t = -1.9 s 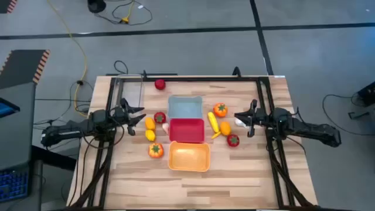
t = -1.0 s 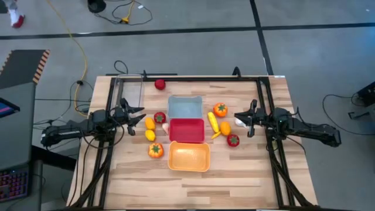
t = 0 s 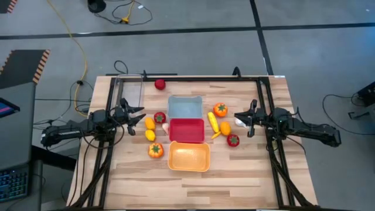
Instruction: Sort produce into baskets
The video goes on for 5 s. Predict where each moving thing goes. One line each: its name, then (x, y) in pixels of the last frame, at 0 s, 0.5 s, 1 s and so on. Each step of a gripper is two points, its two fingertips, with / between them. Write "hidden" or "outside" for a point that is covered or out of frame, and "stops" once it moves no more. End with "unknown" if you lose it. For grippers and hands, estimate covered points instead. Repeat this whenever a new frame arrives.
orange tomato: (156, 151) (156, 151) (156, 151) (156, 151) (156, 151) (156, 151) (156, 151) (156, 151) (158, 149) (166, 148) (176, 151)
robot's left gripper: (145, 109)/(146, 114) (143, 105)/(146, 112) (145, 104)/(148, 114) (152, 110)/(153, 122) (156, 127)/(157, 138) (157, 138)/(157, 152) (157, 142)/(157, 156) (156, 145)/(156, 159) (155, 146)/(155, 157) (167, 140)/(166, 153) (179, 148)/(177, 161)

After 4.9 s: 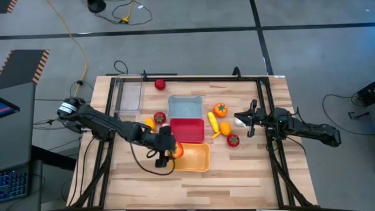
orange tomato: (175, 150) (180, 156) (187, 155) (183, 158) (179, 161) stops
robot's left gripper: (177, 145)/(176, 158) (182, 150)/(179, 163) (183, 144)/(179, 159) (165, 112)/(165, 128) (160, 108)/(161, 122) (160, 110)/(160, 124) (161, 109)/(161, 122) (161, 112)/(162, 119) (161, 113)/(162, 118) stops

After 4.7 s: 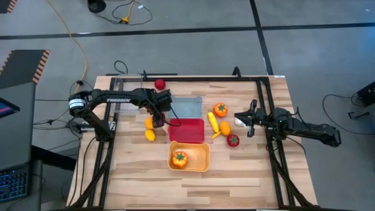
red tomato: (159, 117) (159, 117) (158, 117) (157, 117) (160, 117) (162, 117) (169, 121) (182, 141) (186, 152) (190, 152) (197, 160)
robot's left gripper: (161, 113)/(161, 117) (161, 113)/(161, 114) (157, 109)/(158, 117) (155, 111)/(157, 124) (157, 112)/(158, 123) (157, 113)/(158, 121) (168, 116)/(169, 124) (181, 137)/(180, 147) (185, 148)/(184, 159) (185, 147)/(184, 160) (188, 141)/(186, 156)

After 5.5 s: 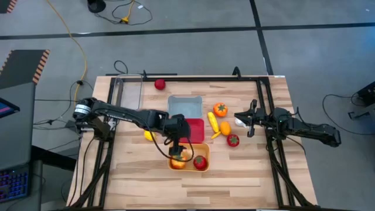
red tomato: (233, 141) (233, 141) (233, 141) (233, 141) (233, 141) (233, 141) (234, 144) (238, 155) (238, 162) stops
robot's left gripper: (187, 132)/(186, 147) (178, 118)/(180, 134) (166, 115)/(169, 131) (158, 117)/(161, 131) stops
robot's right gripper: (234, 115)/(235, 114) (234, 118)/(235, 110) (237, 117)/(238, 106) (235, 117)/(235, 106) (231, 130)/(232, 120) (229, 147)/(231, 136) (230, 147)/(233, 135) (237, 146)/(240, 135) (238, 159)/(243, 148) (239, 168)/(242, 156) (239, 167)/(241, 157)

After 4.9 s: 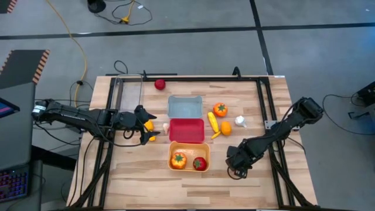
red tomato: (237, 162) (228, 158) (209, 153) (195, 149) (194, 151) stops
yellow lemon: (150, 135) (150, 135) (150, 135) (150, 135) (150, 135) (150, 136) (151, 137) (154, 135) hidden hidden (131, 96)
robot's left gripper: (157, 118)/(160, 132) (157, 118)/(160, 132) (157, 118)/(160, 132) (157, 118)/(160, 132) (156, 120)/(158, 134) (154, 126)/(153, 141) (152, 130)/(152, 142) (154, 133)/(154, 140) (152, 119)/(151, 128) (134, 96)/(135, 104) (125, 88)/(129, 98)
robot's right gripper: (239, 167)/(242, 157) (227, 162)/(230, 153) (199, 158)/(199, 147) (197, 156)/(197, 144) (197, 157)/(197, 142) (199, 151)/(199, 135) (207, 138)/(207, 123) (219, 127)/(222, 114) (217, 130)/(221, 117) (217, 130)/(221, 117) (222, 131)/(226, 118)

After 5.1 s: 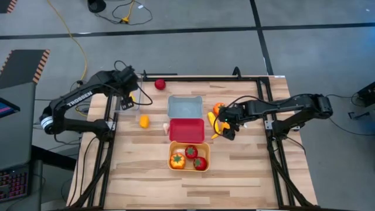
yellow lemon: (131, 96) (135, 88) (134, 90) (134, 90) hidden hidden hidden (134, 90) stops
orange mango: (226, 128) (226, 128) (225, 128) (227, 128) (223, 123) (211, 114) (199, 110) (198, 113) (198, 110) stops
robot's left gripper: (125, 87)/(129, 98) (126, 87)/(130, 99) (126, 88)/(131, 99) (127, 87)/(132, 99) (140, 87)/(144, 98) (165, 90)/(167, 103) (178, 92)/(179, 108) (184, 98)/(187, 111) (195, 103)/(196, 115) (198, 102)/(200, 113) (198, 105)/(199, 112)
robot's right gripper: (224, 131)/(229, 119) (223, 133)/(228, 121) (223, 133)/(229, 122) (225, 133)/(230, 124) (224, 132)/(229, 123) (209, 119)/(214, 111) (197, 114)/(200, 106) (197, 119)/(197, 107) (196, 116)/(199, 103) stops

